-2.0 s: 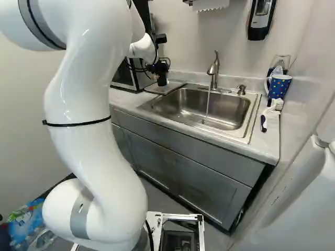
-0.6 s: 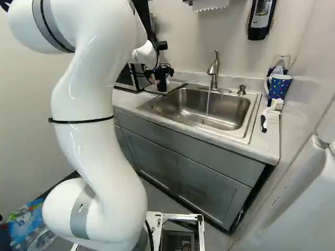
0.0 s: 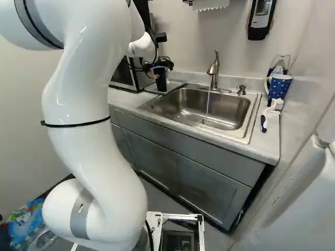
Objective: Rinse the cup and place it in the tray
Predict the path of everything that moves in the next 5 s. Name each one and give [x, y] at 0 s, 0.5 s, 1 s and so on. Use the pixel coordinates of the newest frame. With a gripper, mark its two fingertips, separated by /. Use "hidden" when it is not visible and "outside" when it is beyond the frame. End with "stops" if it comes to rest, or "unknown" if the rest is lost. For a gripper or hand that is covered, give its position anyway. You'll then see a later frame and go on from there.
black gripper with orange fingertips: [149, 73]/[170, 70] [149, 66]/[170, 64] [150, 61]/[172, 58] [157, 58]/[179, 56] [165, 58]/[188, 56] [173, 57]/[196, 55] [181, 52]/[205, 49] [187, 50]/[211, 47] [191, 49]/[215, 46] stops

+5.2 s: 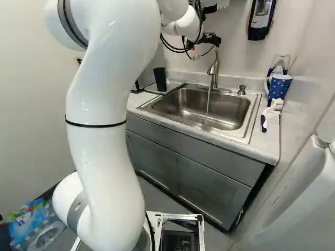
black gripper with orange fingertips: [193, 49]/[217, 47] [193, 50]/[217, 48] [193, 51]/[216, 49] [193, 52]/[216, 50] [192, 53]/[216, 51] [191, 54]/[216, 53] [191, 54]/[216, 53] [190, 48]/[215, 46] [186, 47]/[213, 45] [180, 49]/[208, 46] [177, 56]/[204, 54]

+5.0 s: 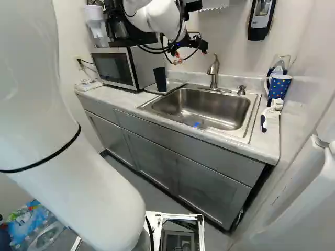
dark plastic cup: [161, 79] [161, 79] [161, 79] [161, 79] [161, 79] [161, 79] [161, 79] [161, 79] [165, 78] [168, 76] [164, 75]
black gripper with orange fingertips: [177, 56]/[204, 54] [175, 63]/[202, 63] [175, 71]/[201, 71] [175, 79]/[201, 79] [178, 83]/[204, 84] stops

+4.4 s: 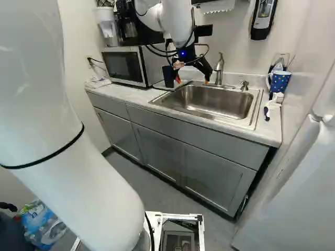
dark plastic cup: [169, 76] [165, 75] [161, 74] [158, 73] [162, 71] [165, 70] [167, 70] [167, 70] [167, 70] [167, 70] hidden
metal faucet handle: [221, 57] [214, 56] [207, 56] [200, 55] [203, 54] [205, 54] stops
black gripper with orange fingertips: [180, 83]/[206, 84] [179, 83]/[206, 84] [179, 83]/[206, 84] [179, 83]/[206, 84] [179, 83]/[206, 84] [179, 83]/[206, 84] [179, 83]/[206, 84] [179, 84]/[206, 85] [177, 85]/[204, 87] [174, 88]/[200, 90] [170, 92]/[195, 94]

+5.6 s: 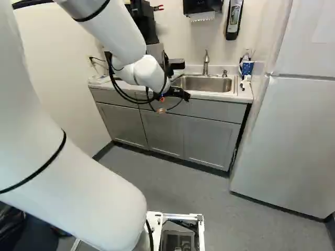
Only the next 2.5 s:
black gripper with orange fingertips: [162, 100]/[186, 101] [155, 107]/[179, 108] [148, 113]/[172, 113] [143, 117]/[167, 118] [140, 119]/[165, 119] [140, 119]/[165, 120]

